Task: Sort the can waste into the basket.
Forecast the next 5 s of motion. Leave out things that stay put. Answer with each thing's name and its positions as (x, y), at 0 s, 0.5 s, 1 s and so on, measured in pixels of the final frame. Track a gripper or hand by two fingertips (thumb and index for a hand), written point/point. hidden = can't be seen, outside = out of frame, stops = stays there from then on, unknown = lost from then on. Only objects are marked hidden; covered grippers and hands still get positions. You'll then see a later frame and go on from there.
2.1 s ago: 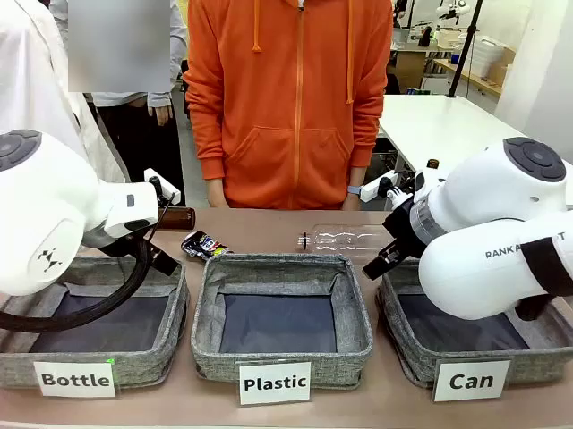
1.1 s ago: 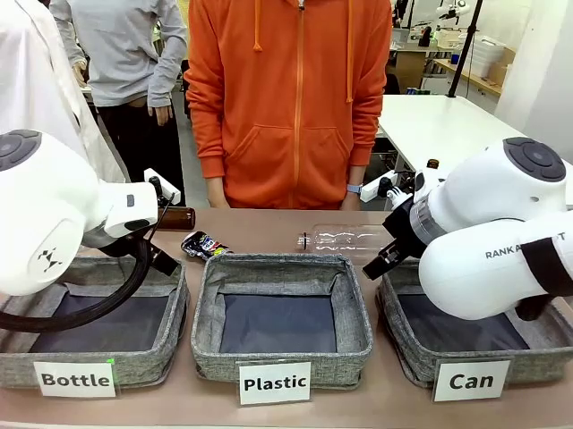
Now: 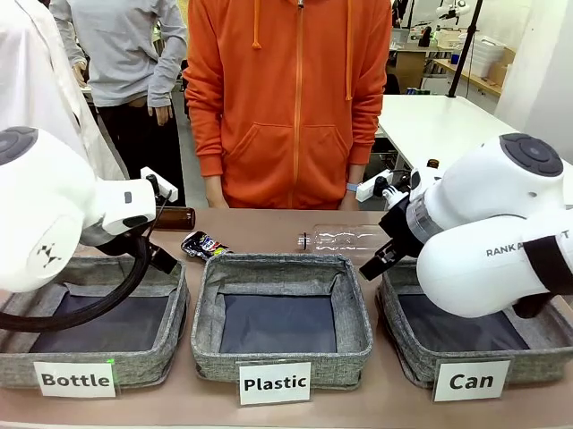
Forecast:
small plastic bottle with blue cap: hidden hidden (72, 218) (72, 218) (72, 218) (75, 215) (84, 207) (115, 219) (179, 260) (244, 302) (287, 331)
hand on the left: (228, 213)/(222, 226) (230, 213)/(224, 226) (231, 213)/(225, 226) (234, 212)/(227, 224) (221, 190)/(213, 200) (176, 168)/(170, 173) (124, 189)/(118, 182) (116, 202)/(110, 197) (175, 204)/(168, 222) (233, 205)/(226, 246) (265, 198)/(263, 236)
robot's left gripper: (176, 256)/(143, 237) (160, 228)/(134, 225) outside/(5, 176) outside outside outside stops
robot's right gripper: (393, 236)/(364, 258) (412, 218)/(379, 226) (516, 176)/(504, 139) outside outside outside outside outside/(552, 167) outside/(540, 180) (562, 190)/(518, 186) (528, 197)/(491, 195)

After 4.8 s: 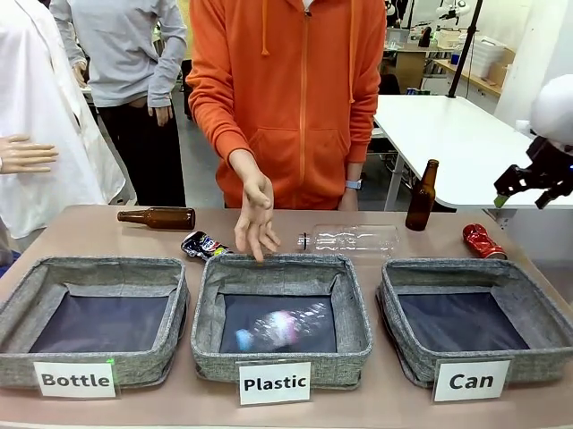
small plastic bottle with blue cap: (283, 327) (293, 338) (288, 334) (290, 335) stops
crushed red can: (483, 243) (483, 243) (483, 243) (486, 244) (491, 240) (498, 231) (510, 208) (535, 201) (538, 243) (533, 255) (496, 307)
brown glass bottle: (423, 197) (423, 197) (423, 197) (423, 197) (423, 197) (423, 197) (423, 197) (419, 196) (402, 192) (327, 175) (287, 158)
hand on the left: (269, 206)/(261, 261) (260, 187)/(266, 198) (221, 206)/(218, 219) (201, 214)/(194, 228) (203, 213)/(196, 227) (211, 212)/(203, 226) (227, 211)/(220, 225) (233, 212)/(226, 225) (234, 212)/(228, 225) (238, 210)/(230, 222) (261, 153)/(263, 196)
hand on the right: (338, 213)/(343, 227) (331, 214)/(338, 228) (320, 214)/(325, 228) (316, 213)/(322, 227) (318, 213)/(324, 227) (324, 212)/(330, 226) (350, 204)/(361, 211) (395, 190)/(424, 176) (397, 193)/(424, 191) (317, 170)/(341, 187) (275, 152)/(297, 176)
robot's right gripper: (540, 193)/(500, 190) (511, 208)/(477, 208) (499, 227)/(467, 228) (493, 231)/(472, 231) (486, 233)/(475, 233) (484, 231)/(481, 231) (494, 201)/(494, 201) (517, 215)/(517, 215) (532, 266)/(532, 266) (520, 254)/(548, 278) (511, 245)/(546, 275)

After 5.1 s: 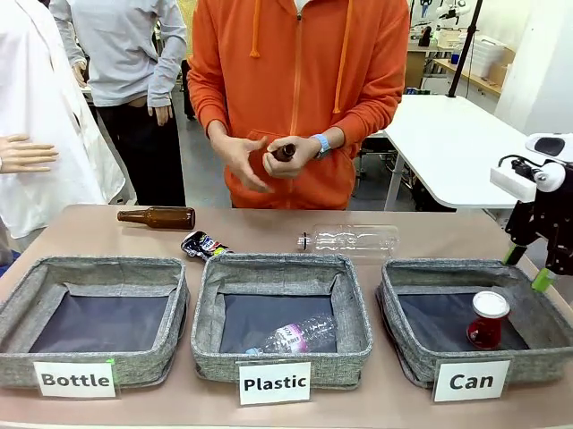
crushed red can: (487, 320) (477, 313) (467, 306) stops
brown glass bottle: (282, 155) (210, 205) (138, 256) (95, 318) (115, 323) (128, 325) stops
hand on the left: (266, 139)/(271, 189) (215, 184)/(195, 222) (165, 228)/(118, 255) (137, 293)/(109, 314) (182, 232)/(163, 248) (235, 198)/(226, 207) (207, 212)/(201, 225) (204, 214)/(198, 228) (213, 211)/(207, 224) (207, 204)/(197, 220) (201, 197)/(187, 215)
hand on the right: (269, 148)/(291, 174) (302, 176)/(317, 196) (335, 204)/(343, 217) (333, 210)/(339, 223) (332, 212)/(338, 225) (321, 214)/(327, 229) (309, 214)/(314, 230) (312, 217)/(318, 231) (321, 216)/(326, 231) (328, 217)/(333, 231) (335, 217)/(340, 231)
robot's left gripper: outside outside outside outside outside outside outside outside outside (149, 185)/(115, 200) (145, 176)/(113, 193)
robot's right gripper: (509, 241)/(545, 273) (499, 225)/(516, 247) (524, 190)/(538, 168) (527, 177)/(541, 137) (527, 179)/(541, 143) stops

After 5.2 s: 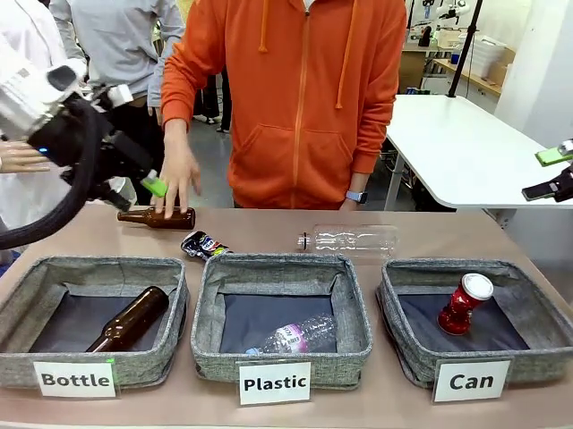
brown glass bottle: (159, 218) (178, 209) (197, 200) (185, 202) (112, 266) (95, 300) (95, 318) stops
hand on the left: (199, 194)/(184, 214) (198, 192)/(194, 215) (196, 191)/(205, 216) (173, 193)/(183, 225) (113, 257)/(82, 276) (109, 278)/(61, 290) (145, 261)/(103, 269) (225, 199)/(220, 211) (212, 212)/(206, 225) (202, 214)/(196, 228) outside
hand on the right: (338, 217)/(343, 231) (336, 217)/(341, 231) (334, 217)/(340, 231) (333, 217)/(338, 231) (335, 216)/(341, 231) (336, 216)/(342, 230) (335, 216)/(340, 230) (324, 216)/(330, 231) (314, 216)/(320, 230) stops
robot's left gripper: (165, 179)/(132, 193) (92, 177)/(67, 193) outside (59, 172)/(39, 193) outside outside outside outside (149, 178)/(117, 188) (211, 214)/(177, 211) (218, 210)/(185, 208)

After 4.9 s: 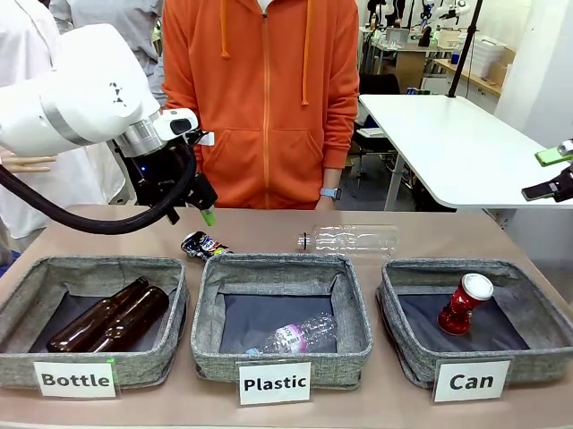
small plastic bottle with blue cap: (293, 337) (293, 337) (293, 337) (293, 337) (293, 337) (293, 337) (293, 337) (293, 337) (293, 337) (293, 337) (289, 349)
large clear plastic bottle: (350, 240) (350, 240) (350, 240) (349, 239) (342, 230) (336, 222) (329, 202) (322, 164) (317, 181) (281, 266) (280, 317)
hand on the right: (314, 216)/(320, 231) (324, 208)/(328, 222) (333, 200)/(337, 213) (339, 193)/(343, 209) (333, 194)/(340, 219) (327, 194)/(336, 229) (317, 185)/(329, 222) (300, 160)/(315, 189) (293, 182)/(313, 207) (332, 213)/(310, 254) (326, 202)/(306, 229)
robot's left gripper: (217, 208)/(183, 207) (215, 210)/(185, 203) (199, 215)/(198, 194) (169, 230)/(201, 213) (200, 229)/(231, 212) (199, 227)/(225, 209) (205, 249)/(226, 231) (205, 237)/(223, 218) (137, 186)/(150, 164) (87, 194)/(96, 172) (123, 200)/(134, 174)

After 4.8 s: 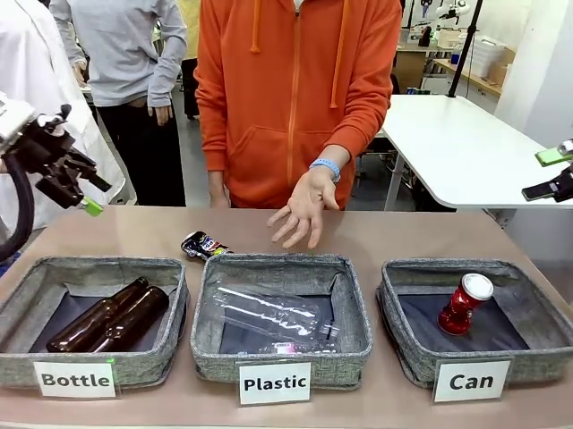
crushed black and green can: (207, 248) (207, 248) (207, 248) (206, 251) (205, 253) (206, 252) (209, 249) (192, 242) (142, 231) (93, 219) (86, 218)
hand on the left: (230, 208)/(224, 222) (227, 210)/(221, 224) outside outside outside outside outside (245, 213)/(239, 227) stops
hand on the right: (338, 209)/(312, 248) (306, 192)/(298, 201) (328, 214)/(333, 228) (320, 214)/(326, 228) (317, 215)/(322, 229) (321, 215)/(326, 230) (335, 216)/(341, 230) (348, 217)/(353, 231) stops
robot's left gripper: (103, 198)/(113, 174) (151, 210)/(167, 183) (190, 221)/(209, 197) (201, 245)/(221, 224) (206, 251)/(225, 232) (204, 251)/(220, 233) (206, 249)/(216, 236) (209, 240)/(210, 237) (204, 201)/(204, 201) (97, 235)/(97, 235) (99, 248)/(99, 248)

